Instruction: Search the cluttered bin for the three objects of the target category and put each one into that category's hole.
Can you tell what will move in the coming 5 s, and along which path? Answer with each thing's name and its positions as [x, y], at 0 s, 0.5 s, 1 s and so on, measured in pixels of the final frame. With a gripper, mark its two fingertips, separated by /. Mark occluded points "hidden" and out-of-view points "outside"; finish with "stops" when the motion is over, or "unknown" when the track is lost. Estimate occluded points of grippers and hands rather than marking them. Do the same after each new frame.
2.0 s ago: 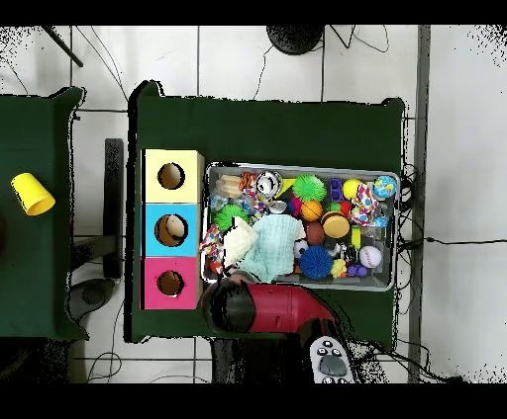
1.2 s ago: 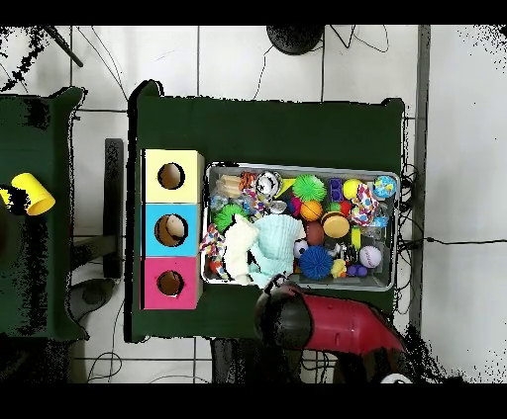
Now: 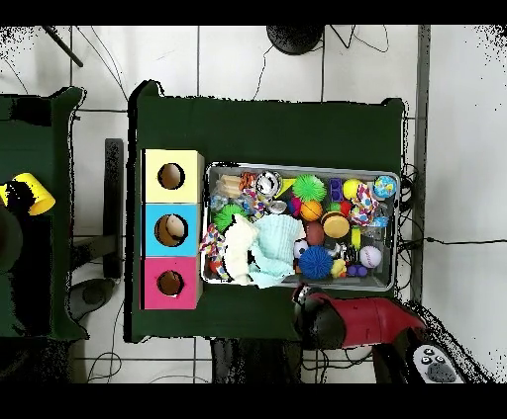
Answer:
gripper: [308, 288]/[322, 295] [307, 285]/[321, 292] [305, 274]/[319, 281] [316, 265]/[330, 272] [332, 252]/[346, 259] [336, 251]/[350, 257] [332, 257]/[345, 263] [330, 258]/[344, 263] [326, 252]/[340, 256] [325, 248]/[339, 251] [330, 246]/[345, 247]

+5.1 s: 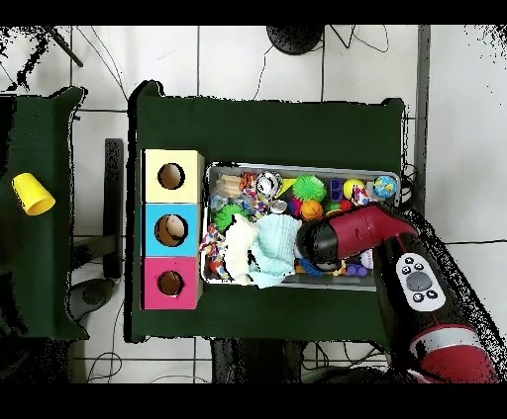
gripper: [332, 244]/[347, 245] [345, 238]/[360, 240] [346, 239]/[361, 242] [346, 240]/[360, 246] [344, 249]/[358, 256] [348, 264]/[363, 272] [349, 274]/[364, 282] [343, 284]/[357, 290] [342, 283]/[357, 289] stops

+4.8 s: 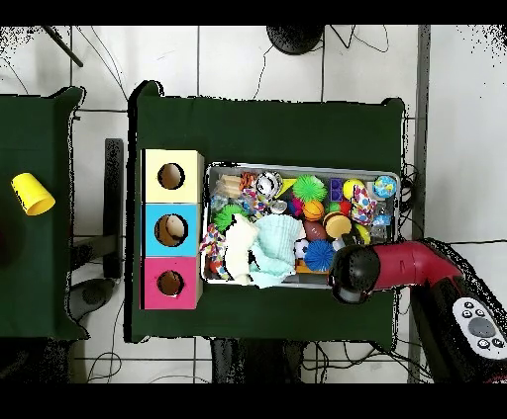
gripper: [342, 282]/[357, 286] [342, 282]/[357, 285] [336, 277]/[351, 278] [319, 274]/[333, 274] [325, 271]/[339, 270] [329, 266]/[343, 262] [332, 265]/[346, 262] [337, 263]/[351, 259] [343, 263]/[358, 261] stops

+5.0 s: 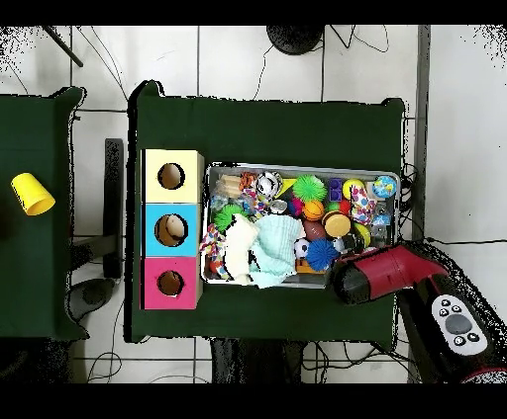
small yellow toy duck: hidden hidden hidden hidden hidden hidden hidden hidden [322, 239] [299, 256] [289, 281]
gripper: [347, 261]/[358, 261] [351, 259]/[351, 259] [351, 258]/[351, 258] [351, 258]/[351, 258] [351, 253]/[351, 253] [352, 249]/[352, 249] [354, 246]/[354, 246] [348, 246]/[348, 246] [326, 240]/[326, 240] [299, 255]/[299, 255] [287, 281]/[287, 281]

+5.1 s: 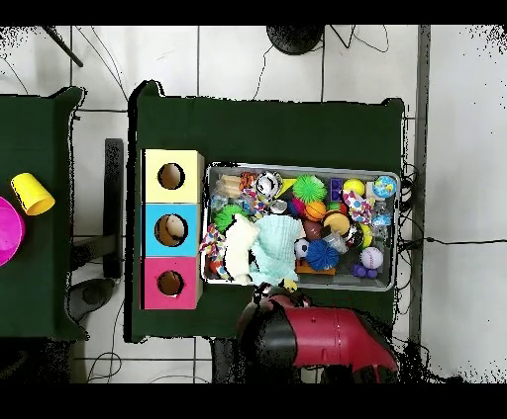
small yellow toy duck: [288, 286] [278, 294] [259, 296] [239, 297] [226, 298] [218, 296] [205, 296] [196, 308] [191, 314] [189, 309] [189, 296]
gripper: [287, 288]/[287, 288] [279, 298]/[279, 298] [255, 298]/[255, 298] [234, 301]/[234, 301] [223, 301]/[223, 301] [219, 296]/[219, 296] [201, 298]/[201, 298] [196, 310]/[196, 310] [189, 316]/[189, 316] [188, 311]/[188, 311] [189, 295]/[189, 295]

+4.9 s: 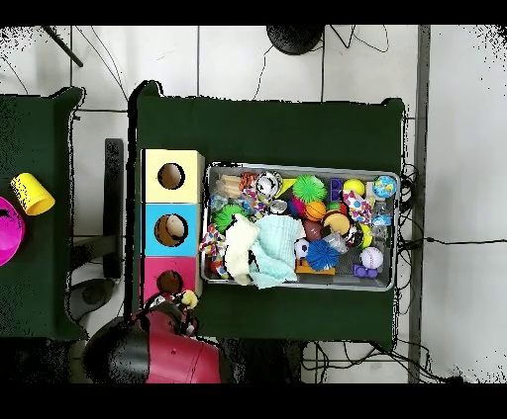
small yellow toy duck: [189, 300] [189, 281] [186, 276] [185, 272] [191, 270] [194, 272] [184, 280] [178, 288] [175, 285] stops
gripper: [188, 300]/[188, 300] [188, 282]/[188, 282] [185, 275]/[185, 275] [182, 272]/[182, 272] [191, 271]/[191, 271] [193, 272]/[193, 272] [183, 282]/[183, 282] [173, 293]/[173, 293] [172, 285]/[172, 285] stops

